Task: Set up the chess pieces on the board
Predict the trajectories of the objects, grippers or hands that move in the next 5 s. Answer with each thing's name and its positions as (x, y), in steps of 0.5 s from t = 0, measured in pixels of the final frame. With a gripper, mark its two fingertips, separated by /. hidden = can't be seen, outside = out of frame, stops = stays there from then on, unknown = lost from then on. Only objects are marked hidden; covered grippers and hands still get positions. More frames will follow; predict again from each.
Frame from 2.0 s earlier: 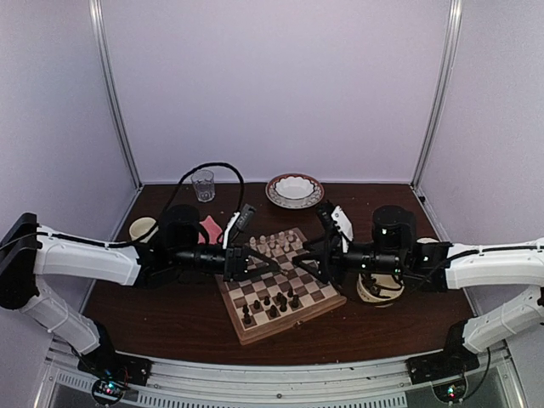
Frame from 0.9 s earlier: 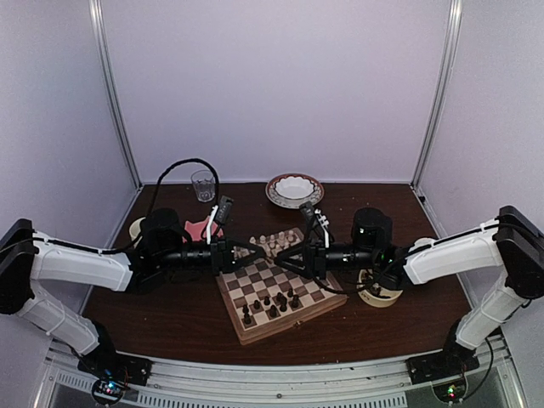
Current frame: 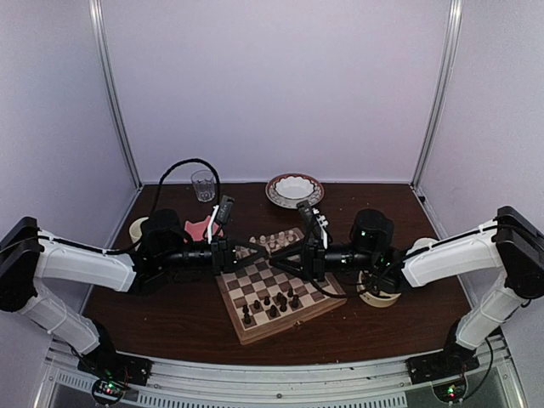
dark chess piece: (271, 256) (271, 256) (271, 254) (289, 247) (325, 270) (326, 282) (330, 288) stops
robot's left gripper: (264, 250)/(265, 251) (264, 249)/(265, 251) (264, 249)/(266, 252) (241, 238)/(250, 249) (231, 239)/(244, 252) (219, 235)/(236, 246) (209, 234)/(228, 243) (210, 235)/(228, 244) (210, 235)/(229, 244) (203, 231)/(228, 244) (203, 232)/(228, 244)
robot's right gripper: (270, 261)/(271, 257) (271, 259)/(271, 257) (274, 256)/(275, 254) (294, 250)/(297, 248) (330, 271)/(333, 269) (329, 282)/(332, 280) (334, 288)/(337, 286) (329, 290)/(338, 280) (328, 258)/(337, 250) (369, 274)/(376, 271) (364, 276)/(371, 274)

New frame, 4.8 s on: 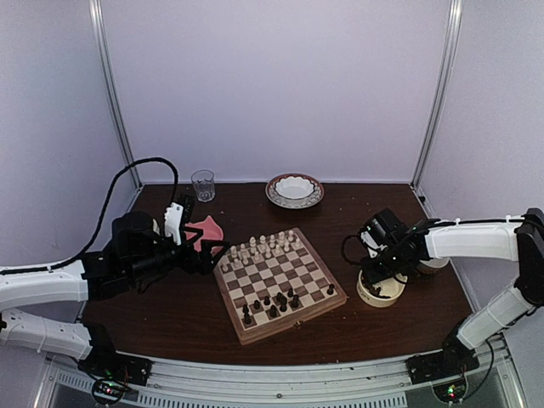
dark chess pawn: hidden hidden hidden (365, 258) (332, 238) (282, 249) (260, 269) (257, 267) (258, 264) (261, 261) (263, 259)
robot's left gripper: (202, 232)/(228, 244) (203, 232)/(229, 245) (205, 233)/(230, 246) (221, 243)/(240, 259) (235, 248)/(249, 264) (250, 253)/(257, 268) (263, 269)/(266, 277) (266, 266)/(269, 275) (268, 264)/(270, 273) (269, 264)/(271, 271) (270, 268)/(270, 271)
robot's right gripper: (365, 276)/(371, 273) (366, 280)/(373, 278) (369, 274)/(372, 273) (363, 257)/(366, 256) (330, 238)/(332, 236) (281, 248)/(282, 246) (263, 272)/(264, 270) (257, 267)/(258, 266) (258, 266)/(259, 264) (262, 262)/(263, 261) (262, 261)/(263, 259)

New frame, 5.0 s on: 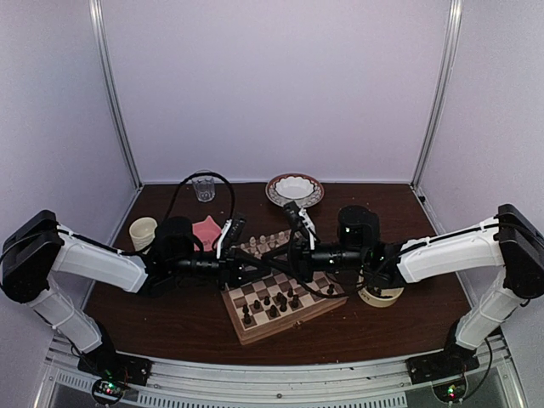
dark chess pawn: (263, 259) (265, 263) (267, 267) (269, 271) (267, 271) (290, 271) (302, 279) (302, 284) stops
robot's left gripper: (270, 268)/(270, 271) (267, 271)/(269, 273) (268, 277)/(270, 280) (270, 277)/(272, 281) (269, 279)/(271, 283) (253, 259)/(264, 279) (246, 253)/(260, 271) stops
robot's right gripper: (262, 260)/(263, 259) (268, 259)/(275, 250) (269, 263)/(276, 256) (267, 271)/(273, 265) (267, 272)/(269, 270) (285, 265)/(287, 263) (304, 276)/(306, 274) (303, 285)/(305, 283) (297, 285)/(299, 284) stops

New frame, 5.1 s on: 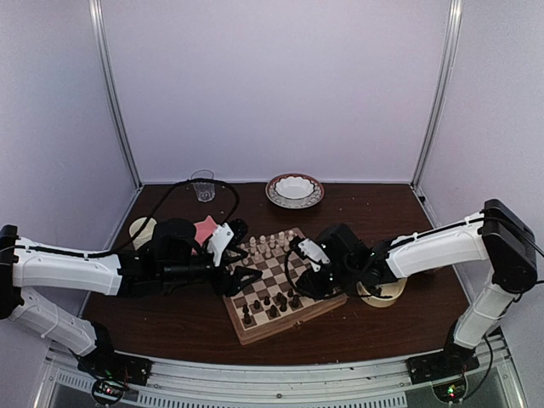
dark chess piece: (371, 287) (371, 287) (371, 287) (371, 287) hidden hidden (371, 288) (371, 286) hidden hidden (331, 263)
robot's left gripper: (248, 256)/(261, 275) (248, 257)/(262, 276) (248, 258)/(261, 277) (250, 261)/(262, 280) (252, 262)/(264, 281) stops
robot's right gripper: (298, 285)/(301, 283) (295, 286)/(302, 281) (302, 274)/(310, 268) (348, 261)/(361, 255) (374, 278)/(388, 279) (368, 282)/(381, 285) (368, 277)/(378, 279) (367, 277)/(375, 278) (367, 268)/(373, 269) (369, 266)/(374, 266) (342, 263)/(346, 262)

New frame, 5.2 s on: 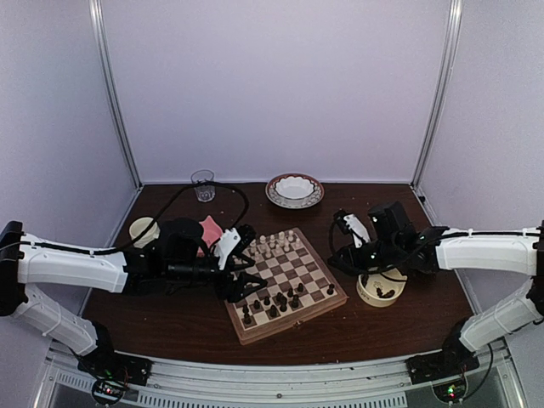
dark chess piece: (331, 263) (312, 271) (311, 275) (307, 269) (302, 266) (304, 271) (306, 274) (306, 276) stops
robot's left gripper: (254, 264)/(266, 284) (254, 261)/(266, 281) (254, 261)/(266, 281) (254, 261)/(267, 281) (253, 261)/(266, 280) (253, 262)/(267, 281) (253, 262)/(267, 281) (252, 261)/(266, 278) (249, 256)/(263, 271) stops
robot's right gripper: (329, 262)/(332, 261) (311, 273)/(314, 270) (310, 275)/(314, 271) (309, 275)/(319, 268) (295, 258)/(307, 252) (302, 270)/(312, 265) (305, 269)/(311, 266) (305, 271)/(309, 269) stops

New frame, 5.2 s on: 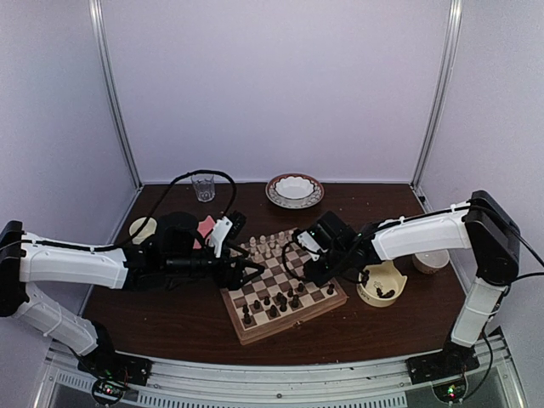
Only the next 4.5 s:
dark chess piece: (306, 280) (306, 280) (305, 280) (306, 265) (294, 269) (285, 279) stops
robot's left gripper: (248, 255)/(263, 270) (248, 255)/(264, 270) (249, 255)/(264, 271) (251, 258)/(265, 268) (270, 271)/(276, 277) (278, 276)/(281, 280) (280, 277)/(282, 279) (283, 279)/(286, 281) (285, 279)/(285, 280) (275, 273)/(276, 274)
robot's right gripper: (306, 275)/(313, 271) (306, 276)/(314, 271) (304, 274)/(309, 271) (308, 266)/(312, 263) (294, 274)/(297, 269) (287, 281)/(290, 276) (285, 287)/(287, 282) (286, 286)/(289, 281) (286, 286)/(290, 278) (288, 282)/(300, 263)

